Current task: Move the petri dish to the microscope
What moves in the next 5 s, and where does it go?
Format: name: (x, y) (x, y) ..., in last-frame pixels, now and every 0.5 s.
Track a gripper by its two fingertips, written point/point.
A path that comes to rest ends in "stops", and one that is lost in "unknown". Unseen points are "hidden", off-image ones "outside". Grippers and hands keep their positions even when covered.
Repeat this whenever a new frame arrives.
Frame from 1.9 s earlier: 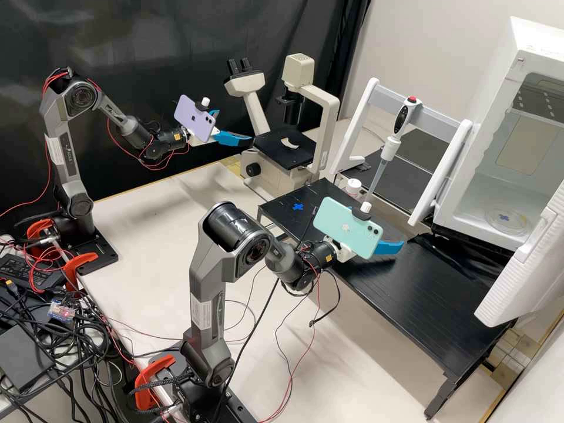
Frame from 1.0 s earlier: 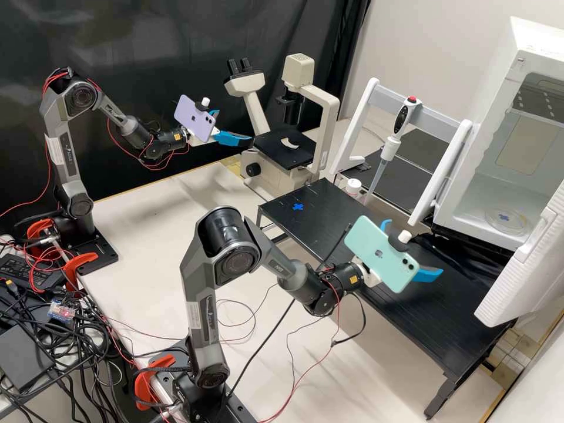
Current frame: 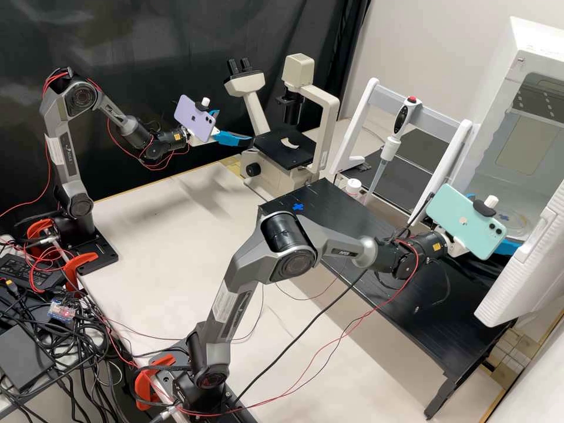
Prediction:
robot's right gripper: (531, 246)/(480, 201) (527, 237)/(479, 195) (520, 244)/(473, 204) (531, 241)/(482, 204) (531, 240)/(482, 203) (533, 239)/(483, 203) (545, 233)/(492, 198) (531, 232)/(479, 199) (537, 236)/(485, 201) (558, 243)/(505, 204) (557, 245)/(505, 206)

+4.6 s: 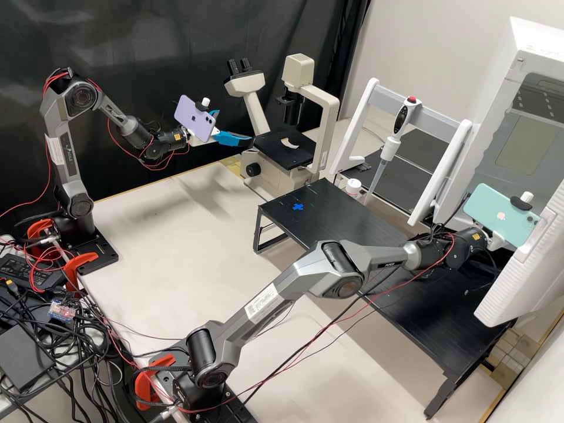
clear petri dish: hidden hidden hidden hidden hidden hidden hidden hidden (486, 223) (416, 190) (346, 157)
robot's right gripper: (560, 241)/(507, 202) (555, 247)/(503, 208) (541, 239)/(502, 210) (539, 237)/(506, 212) (539, 234)/(505, 210) (536, 233)/(503, 209) (530, 235)/(497, 211) (527, 237)/(493, 213) (519, 243)/(484, 216) (465, 217)/(427, 193) (373, 166)/(335, 157)

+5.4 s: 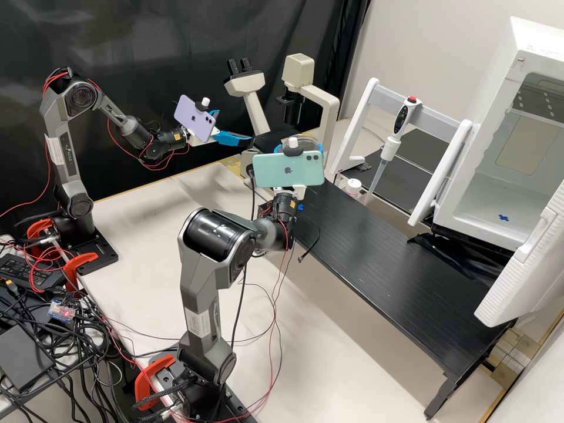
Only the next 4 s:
clear petri dish: (298, 150) (275, 151) hidden hidden hidden hidden hidden (285, 140) (285, 140)
robot's right gripper: (324, 149)/(288, 148) (300, 152)/(267, 153) (306, 158)/(275, 154) (303, 151)/(272, 148) (302, 145)/(272, 142) (311, 150)/(265, 147) (311, 154)/(266, 151) (308, 156)/(258, 151) (340, 156)/(281, 149)

